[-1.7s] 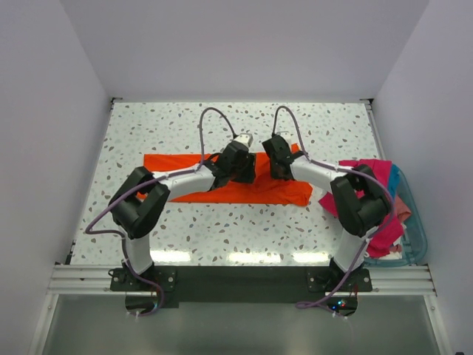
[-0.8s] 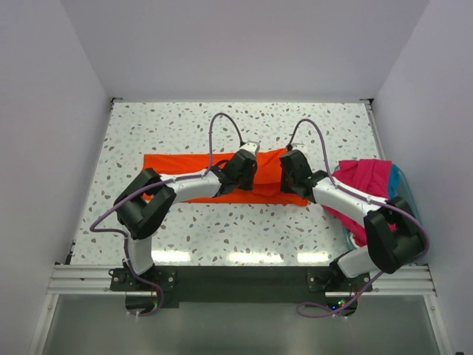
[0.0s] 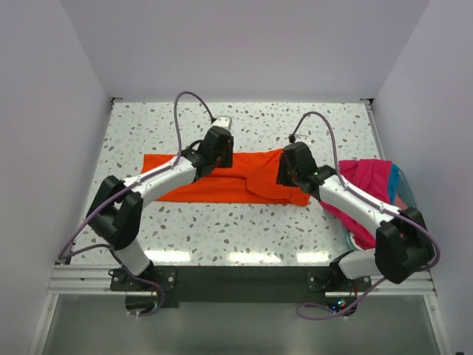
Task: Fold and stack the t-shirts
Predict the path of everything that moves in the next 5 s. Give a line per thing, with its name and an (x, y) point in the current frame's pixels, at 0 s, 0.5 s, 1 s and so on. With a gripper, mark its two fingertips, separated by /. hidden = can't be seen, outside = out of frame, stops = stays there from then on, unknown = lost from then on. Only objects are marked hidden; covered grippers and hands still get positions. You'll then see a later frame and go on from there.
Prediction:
orange t-shirt: (227, 178) (227, 179) (227, 180) (228, 180) (229, 179) (236, 175) (247, 181) (248, 180) (252, 183) stops
robot's left gripper: (223, 158)/(231, 159) (205, 167)/(211, 168) (201, 179)/(207, 179) (191, 165)/(202, 165) (187, 184)/(190, 184) (209, 192)/(214, 191) (229, 186)/(241, 185) (219, 206)/(224, 208) (227, 219)/(233, 221) (236, 223)/(247, 226) (223, 202)/(237, 203)
robot's right gripper: (278, 178)/(286, 178) (274, 191)/(281, 192) (276, 195)/(283, 196) (277, 184)/(287, 185) (283, 172)/(293, 175) (264, 126)/(277, 128) (256, 114)/(278, 114) (272, 128)/(285, 129) (264, 134)/(278, 133) (253, 129)/(272, 124) (266, 119)/(290, 119)

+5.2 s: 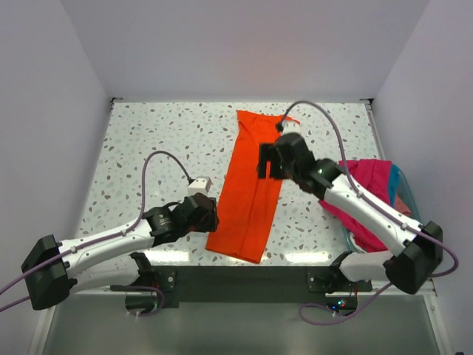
orange t-shirt: (253, 186) (253, 186) (253, 186) (254, 186) (257, 187) (260, 171) (260, 164) (259, 159) stops
robot's left gripper: (206, 220)/(218, 221) (202, 236)/(213, 237) (206, 241)/(214, 242) (210, 243)/(212, 244) (216, 247)/(216, 247) (235, 206)/(235, 206) (239, 168)/(239, 168) (239, 155)/(239, 155) (227, 150)/(238, 148) (251, 173)/(252, 173) (250, 189)/(250, 189)
robot's right gripper: (259, 168)/(280, 167) (266, 245)/(284, 245) (255, 255)/(271, 257) (255, 259)/(260, 260) (271, 261)/(271, 261) (274, 219)/(274, 219) (282, 186)/(282, 186) (282, 168)/(282, 168) (279, 157)/(292, 161) (261, 161)/(263, 161) (253, 161)/(259, 161)

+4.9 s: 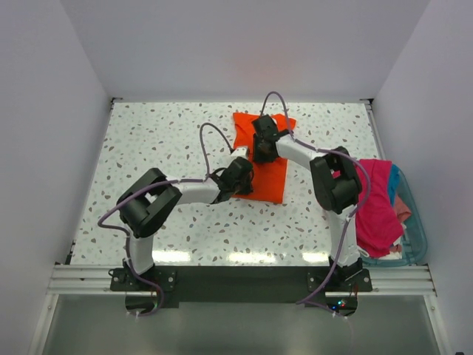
orange t-shirt: (262, 157) (237, 167) (239, 171) (241, 171) (241, 171) (241, 171) (241, 171) (241, 171) (241, 172) (241, 178) (242, 188)
robot's left gripper: (251, 187)/(251, 187) (232, 207)/(232, 207) (221, 215)/(222, 215) (220, 217)/(220, 217) (218, 217)/(219, 217) (205, 210)/(217, 207) (209, 215)/(220, 214) (208, 216)/(219, 214) (211, 213)/(219, 211) (215, 214)/(215, 214) (214, 223)/(214, 223)
robot's right gripper: (255, 161)/(262, 161) (233, 173)/(240, 172) (231, 177)/(242, 176) (244, 166)/(255, 167) (254, 169)/(264, 170) (264, 174)/(279, 176) (266, 211)/(279, 215) (265, 210)/(275, 216) (262, 210)/(269, 215) (267, 217)/(267, 217) (274, 224)/(274, 224)

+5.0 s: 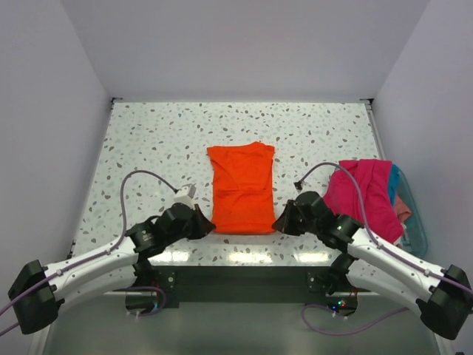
orange t-shirt: (242, 189) (242, 173) (242, 164) (242, 164) (242, 164) (244, 163) (204, 154) (165, 144) stops
robot's left gripper: (213, 225)/(213, 225) (216, 181)/(216, 181) (211, 141)/(218, 138) (195, 144)/(211, 137) (206, 163)/(223, 158) (218, 156)/(224, 155) (198, 143)/(198, 143) (143, 155)/(143, 155) (128, 157)/(138, 141) (162, 135)/(182, 133) (170, 152)/(189, 155)
robot's right gripper: (274, 226)/(274, 226) (272, 182)/(272, 182) (266, 135)/(271, 137) (267, 141)/(286, 145) (263, 158)/(281, 160) (263, 159)/(281, 162) (263, 154)/(282, 157) (262, 153)/(280, 155) (259, 154)/(278, 156) (259, 147)/(278, 149) (259, 147)/(278, 149)

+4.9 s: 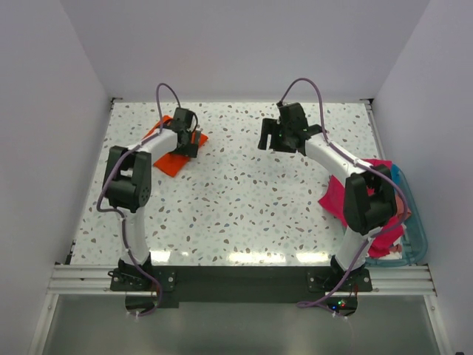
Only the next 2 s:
orange t-shirt: (171, 144) (153, 134) (139, 127) (136, 127) (135, 127)
robot's left gripper: (171, 152)/(190, 156) (158, 137)/(177, 138) (144, 129)/(162, 127) (141, 124)/(162, 121) (200, 137)/(223, 139)
robot's right gripper: (259, 147)/(278, 149) (259, 147)/(278, 148) (258, 147)/(277, 149) (258, 140)/(279, 143) (277, 151)/(302, 154)

